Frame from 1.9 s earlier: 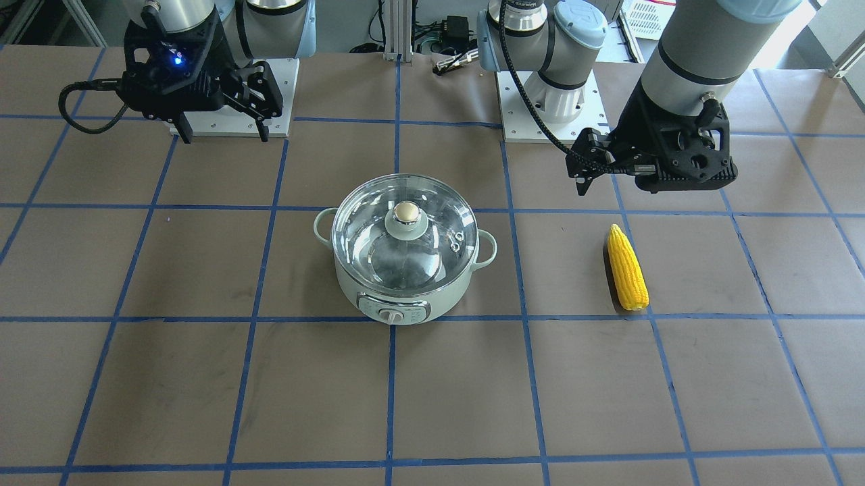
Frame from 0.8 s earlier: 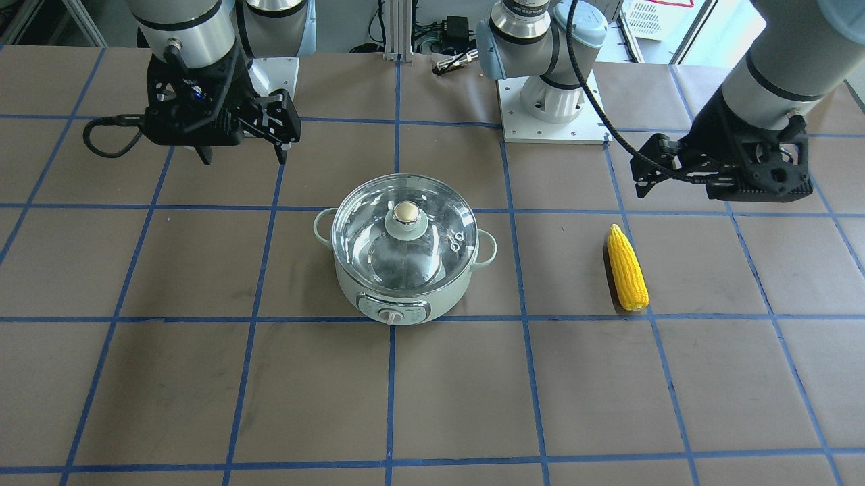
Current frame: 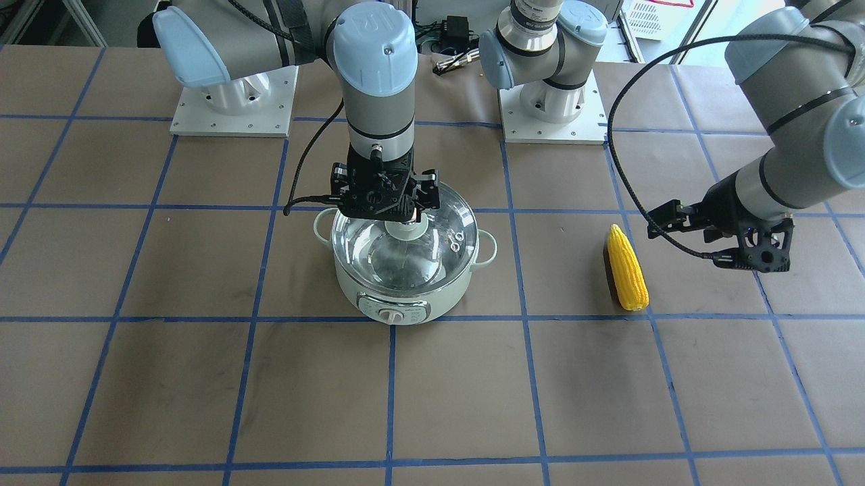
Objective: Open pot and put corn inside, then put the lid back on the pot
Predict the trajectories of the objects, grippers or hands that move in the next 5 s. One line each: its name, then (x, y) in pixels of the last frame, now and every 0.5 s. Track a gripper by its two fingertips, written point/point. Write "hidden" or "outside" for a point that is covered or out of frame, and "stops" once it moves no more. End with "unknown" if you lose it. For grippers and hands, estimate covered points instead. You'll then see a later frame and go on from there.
glass pot lid with knob: (404, 229) (404, 229) (404, 229) (404, 229) (404, 229) (357, 217) (283, 198) (239, 185) (231, 180) stops
yellow corn cob: (626, 269) (626, 269) (627, 268) (629, 267) (632, 266) (614, 256) (585, 240) (533, 223) (453, 207) (426, 225) (416, 237)
robot's left gripper: (702, 237)/(650, 233) (671, 258)/(626, 254) (654, 275)/(613, 270) (644, 282)/(606, 278) (635, 282)/(615, 280) (655, 262)/(633, 260) (635, 245)/(615, 245) (537, 233)/(516, 233) (466, 216)/(444, 214) (436, 225)/(415, 222) (416, 240)/(396, 237)
robot's right gripper: (414, 223)/(358, 218) (426, 225)/(372, 218) (426, 225)/(376, 219) (419, 227)/(384, 222) (416, 227)/(388, 224) (404, 219)/(374, 216) (304, 191)/(269, 189) (247, 169)/(211, 166) stops

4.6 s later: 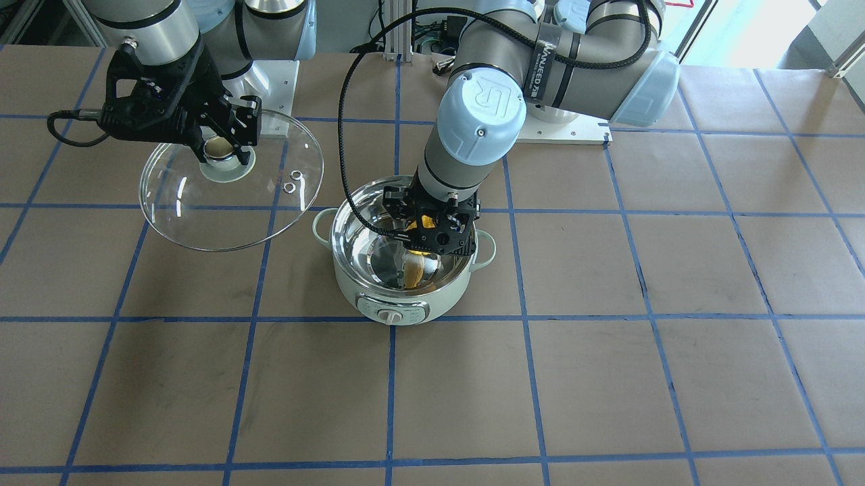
glass pot lid with knob: (231, 180) (231, 180) (231, 180) (257, 185) (306, 197) (380, 223) (395, 227) (405, 228) stops
yellow corn cob: (420, 229) (415, 238) (409, 247) stops
robot's left gripper: (431, 227)/(410, 224) (415, 243)/(395, 240) (440, 250)/(395, 243) (503, 261)/(445, 257) (613, 264)/(548, 269) (658, 219)/(587, 224) (650, 203)/(580, 207) (644, 196)/(575, 200) (641, 199)/(573, 203) stops
robot's right gripper: (245, 163)/(209, 160) (245, 163)/(209, 160) (246, 163)/(209, 160) (251, 164)/(215, 161) (322, 184)/(288, 181) (399, 215)/(368, 211) (419, 218)/(389, 214) (421, 218)/(392, 215) (417, 221)/(388, 218) stops

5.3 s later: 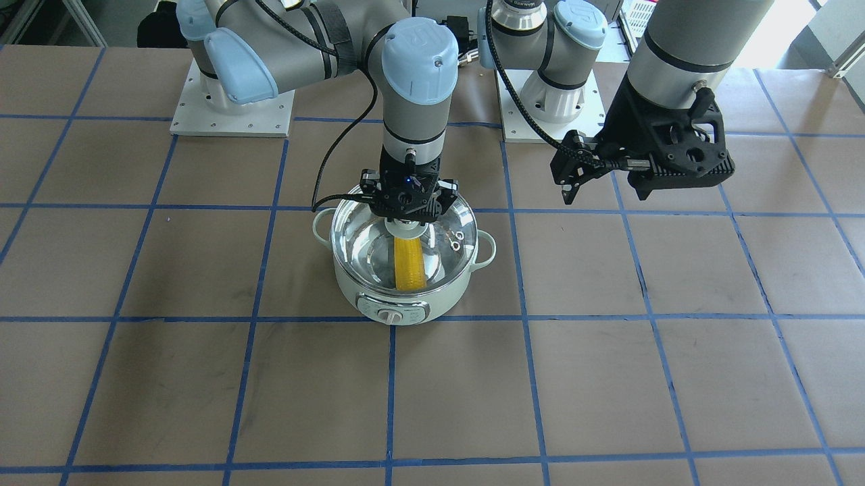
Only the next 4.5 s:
robot's left gripper: (636, 195)/(569, 199) (632, 179)/(566, 183) stops
robot's right gripper: (419, 227)/(390, 223) (418, 229)/(389, 225) (425, 226)/(376, 219) (361, 191)/(299, 183) (263, 130)/(193, 125) (259, 120)/(190, 115) stops

